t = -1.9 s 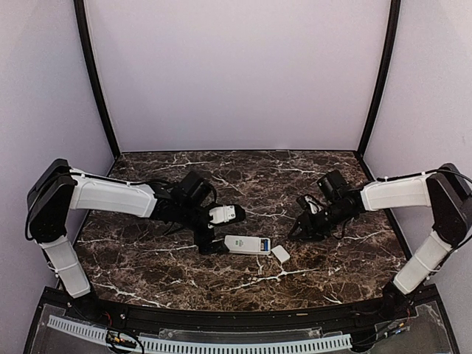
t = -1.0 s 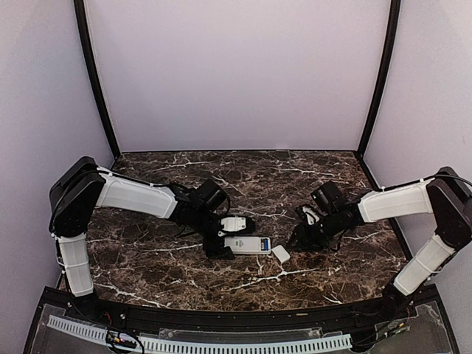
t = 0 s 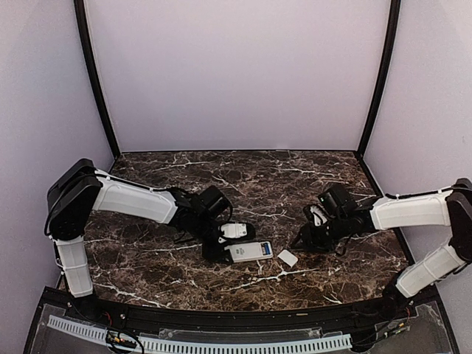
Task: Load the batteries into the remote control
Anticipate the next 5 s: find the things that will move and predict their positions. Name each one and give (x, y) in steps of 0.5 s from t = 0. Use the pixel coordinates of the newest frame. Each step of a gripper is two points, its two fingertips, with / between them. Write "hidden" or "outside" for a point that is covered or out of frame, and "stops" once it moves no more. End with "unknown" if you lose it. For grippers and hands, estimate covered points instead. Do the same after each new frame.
white remote control: (249, 251) (249, 265) (255, 273) stops
robot's left gripper: (230, 249)/(231, 263) (229, 260)/(229, 275) (232, 268)/(233, 283) (232, 267)/(235, 283) (232, 266)/(236, 282) (232, 263)/(237, 284) (228, 261)/(232, 284) (229, 247)/(236, 272) (233, 244)/(240, 269) stops
robot's right gripper: (292, 247)/(301, 249) (294, 251)/(304, 253) (289, 250)/(299, 253) (284, 254)/(293, 257) (283, 257)/(291, 259) (283, 259)/(292, 261) (277, 231)/(287, 208) (289, 270)/(281, 242) (285, 273)/(278, 253) (284, 270)/(278, 256) (286, 270)/(280, 255)

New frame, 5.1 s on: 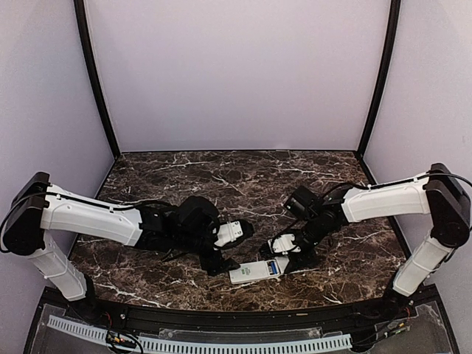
robot's left gripper: (231, 242)/(239, 267) (230, 242)/(238, 268) (230, 242)/(238, 268) (230, 242)/(238, 268) (232, 241)/(239, 266) (231, 242)/(239, 267) (231, 242)/(238, 268) (226, 243)/(233, 265) (216, 253)/(221, 268) (218, 261)/(222, 275) (220, 265)/(223, 279)
robot's right gripper: (285, 272)/(279, 257) (282, 274)/(276, 259) (281, 273)/(275, 258) (280, 274)/(274, 259) (278, 274)/(272, 259) (278, 276)/(272, 258) (276, 274)/(270, 254) (274, 217)/(278, 211) (279, 252)/(280, 251) (275, 261)/(275, 261) (268, 264)/(268, 263)

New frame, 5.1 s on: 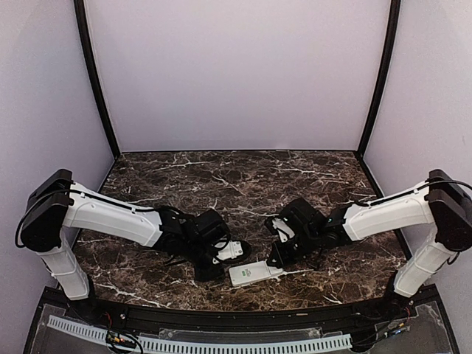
robot's left gripper: (220, 265)/(223, 279) (220, 265)/(223, 279) (220, 265)/(223, 279) (220, 266)/(223, 280) (221, 267)/(224, 280) (223, 274)/(223, 275) (224, 277)/(224, 277) stops
robot's right gripper: (268, 264)/(268, 263) (267, 260)/(267, 260) (270, 265)/(271, 265) (270, 270)/(271, 270) (292, 261)/(292, 261) (293, 264)/(293, 264) (292, 264)/(292, 264) (273, 267)/(273, 267) (291, 269)/(292, 269) (273, 273)/(273, 273) (285, 272)/(285, 272)

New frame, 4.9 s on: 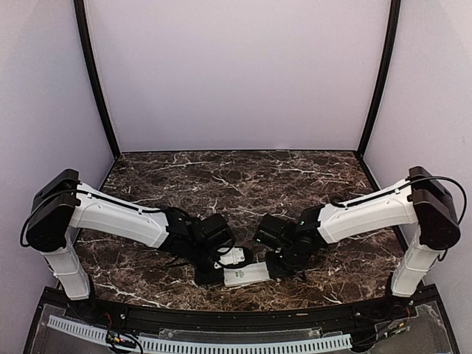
white remote control: (249, 274) (249, 273) (249, 273) (250, 272) (250, 272) (247, 214) (239, 176) (237, 179) (224, 202) (213, 218) (209, 223)
white battery cover: (265, 270) (266, 271) (266, 271) (266, 271) (267, 271) (262, 228) (243, 202) (240, 201) (227, 201) (219, 201) hidden
robot's left gripper: (221, 278)/(221, 278) (220, 266)/(221, 272) (187, 187)/(208, 204) (174, 177)/(197, 193) (181, 180)/(203, 197) (207, 184)/(214, 213) (240, 166)/(240, 200) (249, 171)/(248, 189) (238, 178)/(250, 185) (207, 221)/(224, 221) (198, 227)/(224, 224)
robot's right gripper: (278, 272)/(278, 272) (285, 257)/(297, 252) (238, 261)/(241, 229) (233, 288)/(232, 263) (232, 282)/(233, 266) (234, 190)/(238, 174) (233, 161)/(234, 145) (235, 163)/(236, 147) (258, 141)/(284, 135) (279, 181)/(310, 176) (281, 184)/(312, 179)

